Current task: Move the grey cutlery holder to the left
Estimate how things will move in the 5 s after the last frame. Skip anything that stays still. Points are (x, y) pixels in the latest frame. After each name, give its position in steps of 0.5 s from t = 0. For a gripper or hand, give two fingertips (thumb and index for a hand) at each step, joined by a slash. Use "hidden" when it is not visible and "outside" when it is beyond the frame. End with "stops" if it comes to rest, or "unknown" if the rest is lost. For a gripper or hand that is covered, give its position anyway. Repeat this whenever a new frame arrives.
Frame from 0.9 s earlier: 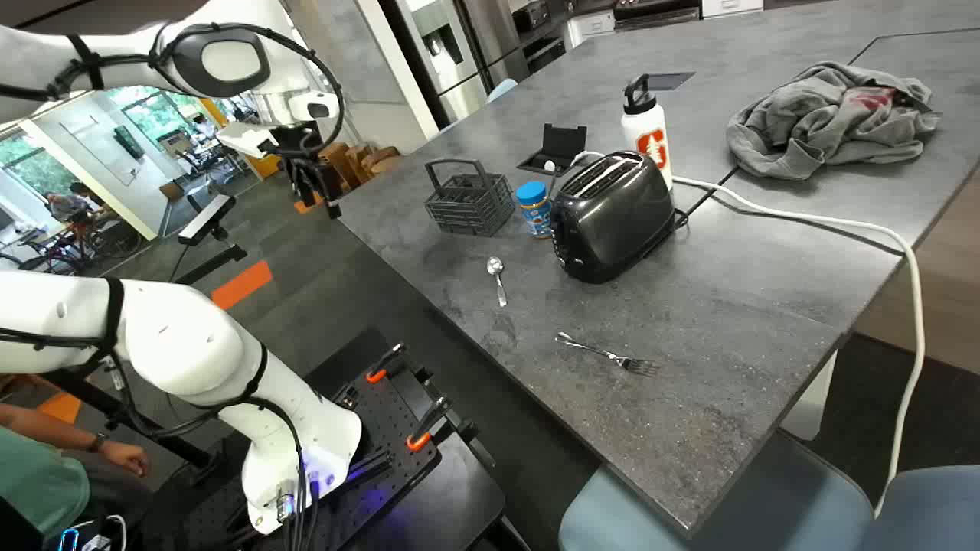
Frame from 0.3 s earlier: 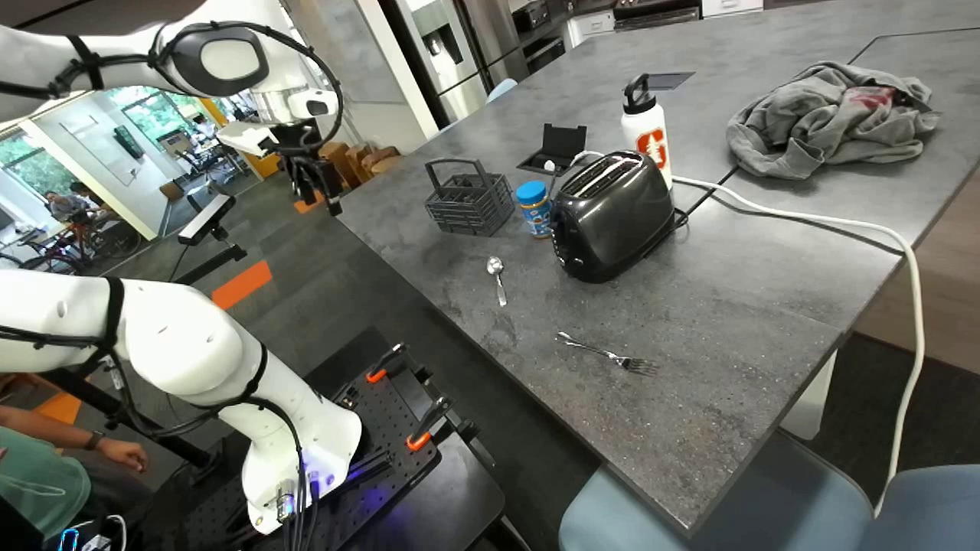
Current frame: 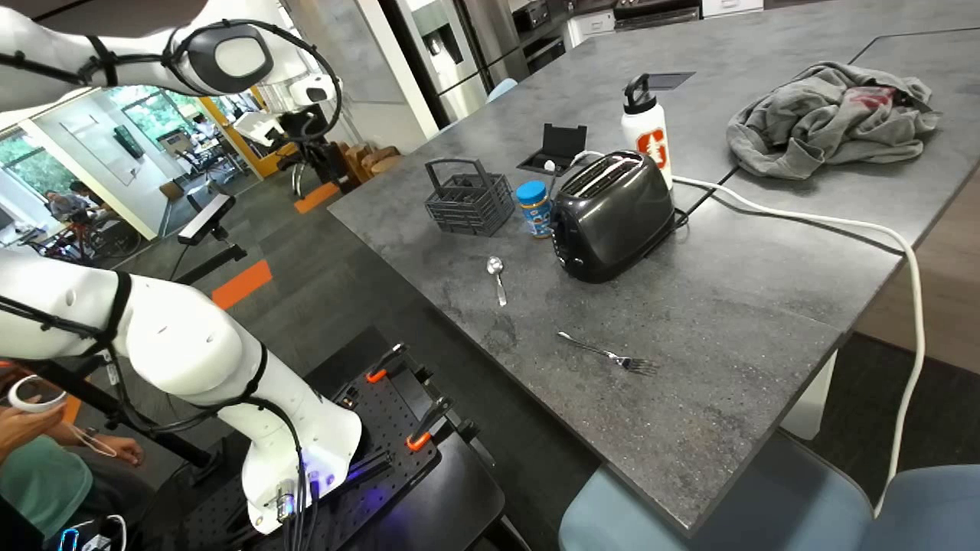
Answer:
hand on the left: (40, 401)/(66, 407) (95, 376)/(119, 372) outside (34, 448)/(51, 456) (48, 452)/(64, 463) (65, 456)/(80, 472) (83, 461)/(96, 481) (82, 465)/(96, 484) (77, 468)/(93, 485) (48, 463)/(70, 474) (25, 465)/(49, 467)
gripper: (349, 191)/(329, 182) (383, 166)/(376, 154) (394, 162)/(389, 150) (395, 160)/(396, 146) (406, 160)/(414, 145) (429, 156)/(438, 137) (437, 159)/(448, 141) (439, 166)/(451, 149) (446, 167)/(452, 159) (445, 165)/(448, 161) (434, 160)/(435, 157)

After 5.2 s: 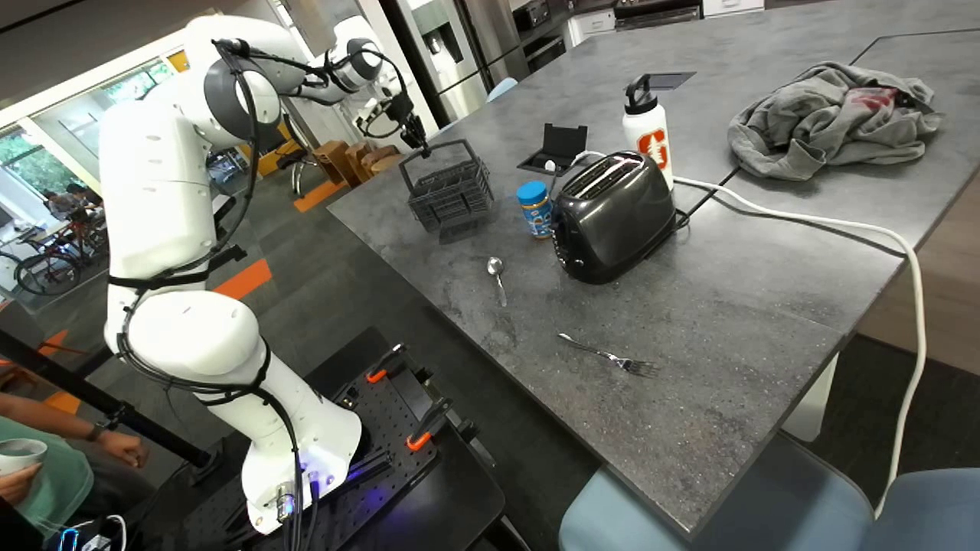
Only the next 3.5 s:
hand on the left: (18, 468)/(41, 467) (6, 485)/(30, 482) (5, 473)/(23, 473) (20, 451)/(46, 448) (47, 444)/(75, 441) (64, 438)/(92, 436) (46, 436)/(70, 435) (11, 435)/(31, 436)
gripper: (428, 157)/(429, 154) (424, 153)/(424, 152) (422, 157)/(421, 156) (409, 161)/(407, 160) (407, 163)/(404, 162) (422, 162)/(419, 160) (426, 164)/(424, 163) (423, 157)/(416, 152)

